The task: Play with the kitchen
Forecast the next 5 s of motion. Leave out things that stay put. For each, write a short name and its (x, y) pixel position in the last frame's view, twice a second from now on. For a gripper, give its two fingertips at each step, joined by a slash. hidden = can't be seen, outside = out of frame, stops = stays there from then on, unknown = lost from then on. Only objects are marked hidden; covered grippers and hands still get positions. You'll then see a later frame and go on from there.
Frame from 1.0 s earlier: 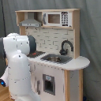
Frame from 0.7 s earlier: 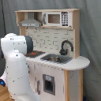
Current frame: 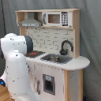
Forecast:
robot gripper: (24, 63)/(27, 70) (25, 64)/(28, 70) (25, 65)/(28, 68) (25, 65)/(28, 68) (25, 65)/(28, 68) (25, 66)/(28, 67) (25, 66)/(28, 66) (24, 67)/(28, 66) (24, 66)/(28, 67) (22, 64)/(27, 68) (17, 62)/(23, 68)

